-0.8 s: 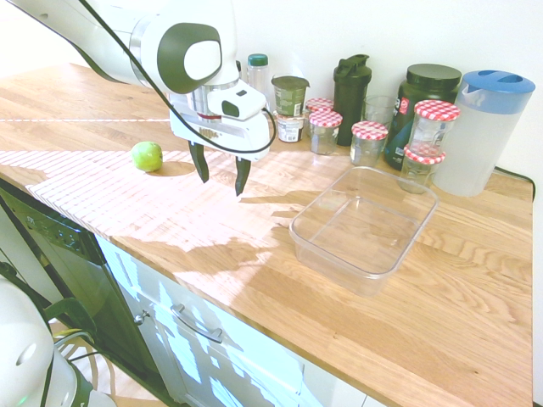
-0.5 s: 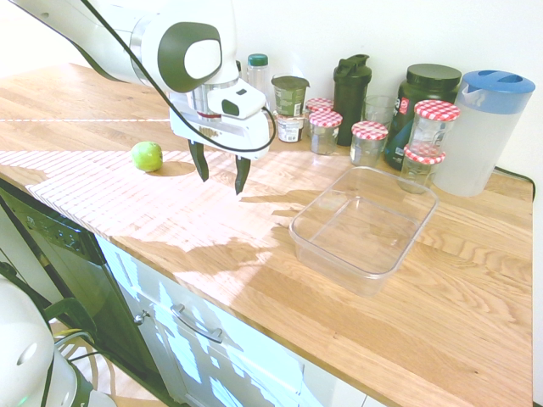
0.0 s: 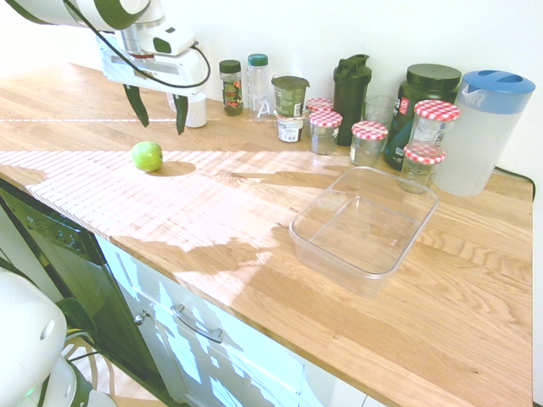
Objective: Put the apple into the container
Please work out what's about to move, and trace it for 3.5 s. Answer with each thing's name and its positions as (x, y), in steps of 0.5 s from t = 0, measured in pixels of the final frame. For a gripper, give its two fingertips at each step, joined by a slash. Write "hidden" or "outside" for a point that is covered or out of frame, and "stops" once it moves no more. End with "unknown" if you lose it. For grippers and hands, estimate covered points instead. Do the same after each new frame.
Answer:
green apple: (147, 156) (147, 156) (147, 156) (146, 156) (152, 140) (188, 118) (274, 164) (344, 201)
gripper: (183, 130)/(151, 122) (158, 137)/(127, 134) (161, 153)/(131, 153) (163, 163)/(133, 163) (159, 159)/(134, 159) (220, 124)/(192, 118) (324, 195)/(290, 178) (364, 226)/(331, 209)

